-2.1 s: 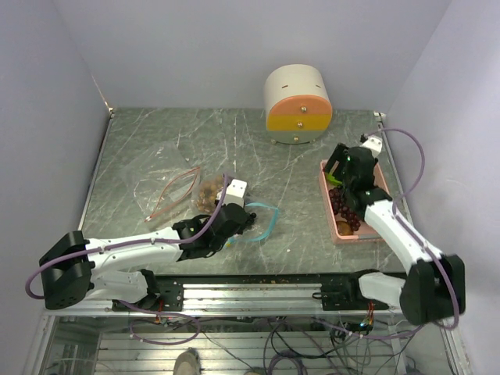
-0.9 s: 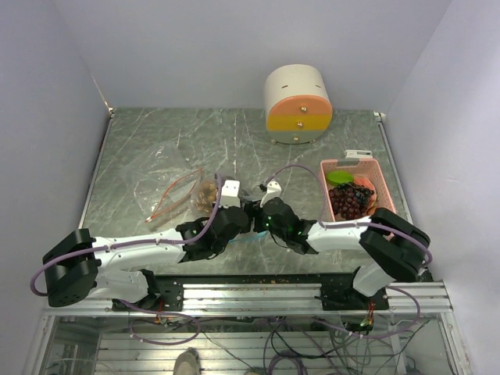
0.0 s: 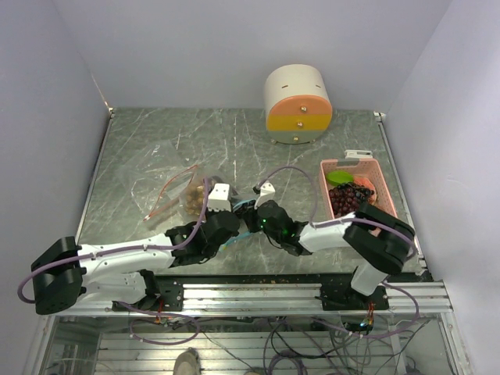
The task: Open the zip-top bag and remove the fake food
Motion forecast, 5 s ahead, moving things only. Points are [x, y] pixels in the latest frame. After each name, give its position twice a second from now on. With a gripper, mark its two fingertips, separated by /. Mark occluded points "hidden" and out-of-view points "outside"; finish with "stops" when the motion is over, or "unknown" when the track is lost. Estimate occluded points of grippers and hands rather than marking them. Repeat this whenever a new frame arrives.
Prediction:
clear zip-top bag with blue zipper: [220, 206] [222, 208] [227, 208] [229, 208] [230, 208] [230, 208] [228, 207] [224, 205] [218, 203] [212, 199] [214, 200]
bunch of black grapes: [237, 213] [246, 213] [278, 193] hidden [337, 182] stops
robot's left gripper: [232, 214]/[232, 214] [232, 215]/[232, 215] [234, 213]/[234, 213] [234, 213]/[234, 213] [234, 213]/[234, 213] [235, 213]/[235, 213] [239, 211]/[239, 211] [239, 208]/[239, 208] [210, 206]/[227, 205] [196, 209]/[213, 207] [202, 214]/[215, 212]
robot's right gripper: [242, 214]/[243, 214] [254, 205]/[255, 205] [285, 190]/[286, 190] [347, 163]/[348, 163] [352, 168]/[358, 171] [340, 170]/[347, 173] [270, 204]/[271, 204] [238, 211]/[239, 211] [226, 205]/[228, 204] [220, 208]/[233, 203] [223, 210]/[227, 208]

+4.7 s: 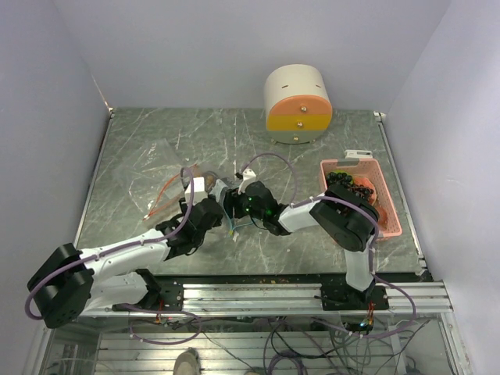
clear zip-top bag with blue zipper: [212, 198] [217, 202] [226, 205] [239, 205] [246, 207] [247, 209] [246, 209] [246, 208] [248, 208] [251, 206] [258, 199]
yellow-brown longan bunch with leaves: [200, 195] [204, 197] [219, 204] [240, 210] [250, 213] [245, 218] [242, 219] [243, 219] [245, 219] [255, 212] [272, 197]
dark round plum: [209, 179] [211, 180] [220, 182] [235, 185] [247, 188] [245, 187] [247, 186] [246, 186] [246, 186] [248, 190] [255, 196]
small dark fruit: hidden [227, 186] [233, 188] [247, 189] [257, 191] [255, 193] [257, 193] [255, 193] [253, 194] [251, 197] [252, 200]
robot's left gripper: [199, 212]/[215, 210] [204, 214]/[215, 212] [210, 212]/[210, 212] [212, 211]/[212, 211] [217, 210]/[217, 210] [219, 213]/[219, 213] [223, 212]/[223, 212] [223, 211]/[223, 211] [223, 211]/[223, 211] [224, 209]/[224, 209] [233, 204]/[233, 204]
robot's right gripper: [219, 208]/[230, 203] [227, 210]/[228, 209] [244, 203]/[245, 202] [268, 192]/[269, 191] [278, 191]/[279, 190] [254, 216]/[255, 216] [236, 227]/[238, 225] [246, 218]/[259, 212] [254, 217]/[257, 216] [265, 212]/[266, 211] [295, 200]/[296, 200]

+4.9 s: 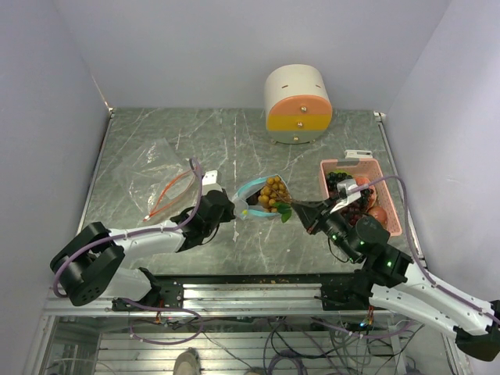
yellow-brown longan bunch with leaves: [275, 197] [249, 198] [241, 192] [289, 186] [339, 181] [379, 174] hidden hidden [371, 166] stops
dark round plum: [255, 198] [259, 186] [257, 185] [255, 187] [254, 188] [252, 189] [252, 189] [252, 190] [253, 189] [257, 189] [259, 192]
robot's right gripper: [294, 201]/[295, 201] [262, 205]/[263, 204] [260, 197]/[261, 196] [301, 176]/[302, 175] [362, 164]/[364, 165] [366, 172]/[368, 172] [369, 158]/[370, 159] [363, 185]/[364, 186] [357, 173]/[365, 181] [307, 175]/[313, 176] [247, 212]/[264, 208]

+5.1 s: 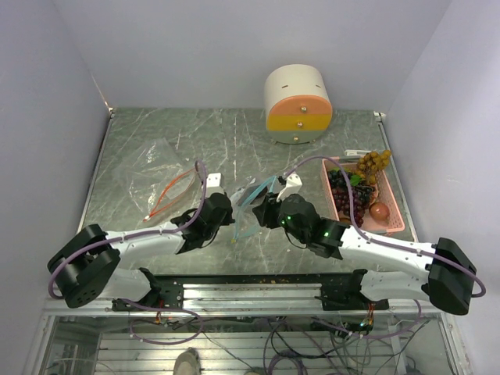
clear zip-top bag with blue zipper: [253, 205] [236, 197] [201, 198] [240, 203] [252, 205] [253, 205] [256, 202] [257, 201] [261, 204] stops
dark round plum: [259, 192] [242, 194] [205, 193] [225, 185] [231, 183] [232, 183] [236, 183] [237, 182] stops
small dark fruit: [248, 199] [231, 203] [201, 202] [223, 200] [228, 199] [229, 199] [231, 198] [233, 198] stops
robot's left gripper: [231, 208]/[231, 208] [210, 210]/[210, 210] [181, 213]/[182, 212] [186, 213]/[187, 212] [205, 208]/[206, 208] [216, 202]/[219, 201] [213, 200]/[232, 198] [216, 204]/[232, 202] [230, 204]/[230, 204] stops
robot's right gripper: [254, 209]/[262, 207] [243, 191]/[244, 191] [206, 187]/[206, 187] [275, 195]/[288, 196] [290, 209]/[291, 210] [273, 209]/[280, 210] [271, 206]/[272, 206] [274, 206]/[275, 206] [274, 207]/[282, 207] [294, 204]/[298, 204] [281, 215]/[288, 217]

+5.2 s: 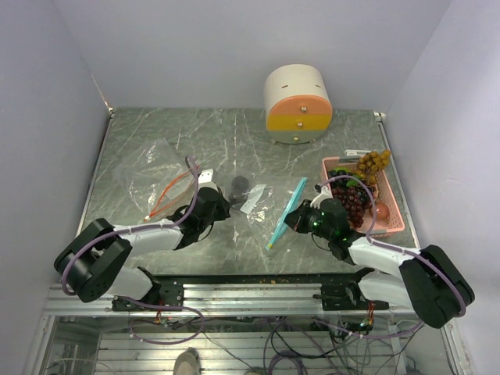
dark round plum: [240, 184] [239, 182] [232, 189] [236, 191] [246, 197] [249, 200] [249, 201] [243, 202] [239, 203] [236, 204] [234, 204]
small dark fruit: [236, 199] [240, 195] [238, 201] [243, 203] [264, 206] [270, 206] [270, 205] [277, 200] [273, 196] [281, 193] [312, 192]
robot's left gripper: [229, 204]/[229, 204] [225, 198]/[225, 198] [224, 201]/[224, 201] [228, 199]/[228, 199] [242, 204]/[242, 204] [239, 201]/[239, 201] [234, 204]/[234, 204] [234, 205]/[234, 205] [233, 206]/[233, 206] [228, 207]/[228, 207] [228, 208]/[228, 208]
robot's right gripper: [282, 217]/[283, 217] [294, 215]/[295, 215] [293, 209]/[294, 209] [286, 213]/[286, 213] [277, 208]/[277, 208] [268, 216]/[274, 217] [270, 211]/[279, 209] [259, 202]/[275, 199] [256, 201]/[268, 198] [267, 202]/[281, 200] [306, 183]/[322, 186]

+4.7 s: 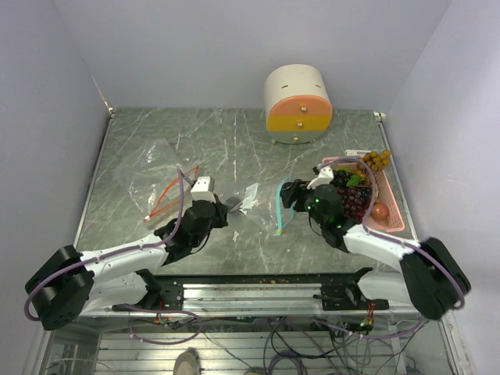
clear zip-top bag with blue zipper: [259, 205] [261, 212] [261, 213] [261, 213] [259, 213] [259, 213] [259, 213] [259, 213] [259, 213] [255, 214] [253, 216]
dark round plum: [234, 204] [235, 204] [235, 204] [235, 204] [234, 203] [233, 202] [241, 205] [253, 210] [266, 215] stops
small dark fruit: [288, 192] [335, 192] hidden hidden hidden hidden hidden hidden hidden hidden hidden
robot's left gripper: [227, 207]/[227, 207] [228, 208]/[228, 208] [229, 208]/[229, 208] [229, 209]/[229, 209] [227, 210]/[227, 210] [226, 210]/[226, 210] [226, 211]/[226, 211] [235, 205]/[235, 205] [237, 208]/[237, 208] [233, 213]/[233, 213] [231, 213]/[231, 213]
robot's right gripper: [281, 191]/[296, 191] [331, 183]/[348, 189] [348, 196]/[365, 206] [340, 197]/[363, 209] [310, 194]/[320, 195] [292, 211]/[295, 211] [272, 210]/[276, 209] [258, 211]/[265, 209] [257, 212]/[268, 209] [249, 210]/[265, 205] [249, 222]/[264, 215]

